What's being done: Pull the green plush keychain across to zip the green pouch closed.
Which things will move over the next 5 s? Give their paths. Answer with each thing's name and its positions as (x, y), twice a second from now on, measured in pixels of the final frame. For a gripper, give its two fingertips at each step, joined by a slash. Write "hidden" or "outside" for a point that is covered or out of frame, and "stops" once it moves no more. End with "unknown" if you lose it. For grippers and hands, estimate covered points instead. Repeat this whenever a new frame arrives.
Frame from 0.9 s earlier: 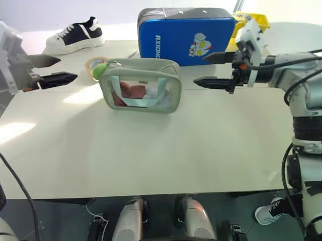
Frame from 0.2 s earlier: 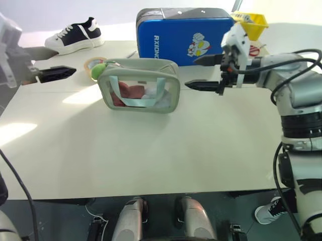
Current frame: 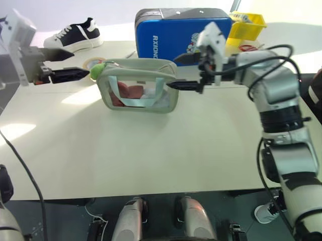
green pouch with clear window: (138, 85) (140, 85) (139, 86) (139, 97) (139, 99) (142, 91) (143, 93) stops
green plush keychain: (98, 71) (100, 70) (99, 71) (97, 88) (97, 88) (107, 67) (104, 81) (98, 91) (96, 91) (97, 86) (99, 74)
left gripper: (74, 55)/(90, 72) (96, 57)/(108, 81) (87, 57)/(101, 79) (77, 71)/(91, 91) (92, 91)/(96, 97) (106, 73)/(107, 77) (103, 88)/(104, 91) (93, 89)/(102, 101) (91, 68)/(102, 92) (90, 79)/(98, 95) (93, 72)/(95, 78)
right gripper: (173, 60)/(166, 84) (146, 69)/(140, 88) (148, 75)/(145, 80) (150, 92)/(146, 99) (150, 95)/(146, 101) (152, 95)/(150, 101) (154, 90)/(150, 96) (153, 86)/(150, 92) stops

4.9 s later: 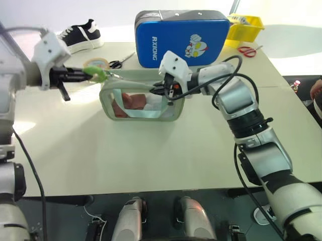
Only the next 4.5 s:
green plush keychain: (96, 74) (114, 75) (123, 75) (123, 75) (124, 75) (126, 75) (125, 73) (192, 55) (193, 81) (194, 106)
left gripper: (92, 73)/(93, 77) (98, 65)/(105, 83) (90, 75)/(98, 96) (107, 93)/(109, 96) (108, 93)/(109, 96) (109, 93)/(111, 96) (109, 93)/(111, 96) (111, 95)/(113, 98) stops
right gripper: (152, 85)/(149, 91) (152, 85)/(149, 91) (153, 85)/(149, 91) (152, 85)/(149, 91) (140, 66)/(135, 85) (119, 57)/(115, 87) (122, 71)/(119, 77) (190, 48)/(188, 53) (203, 63)/(194, 71) (215, 79)/(200, 89)

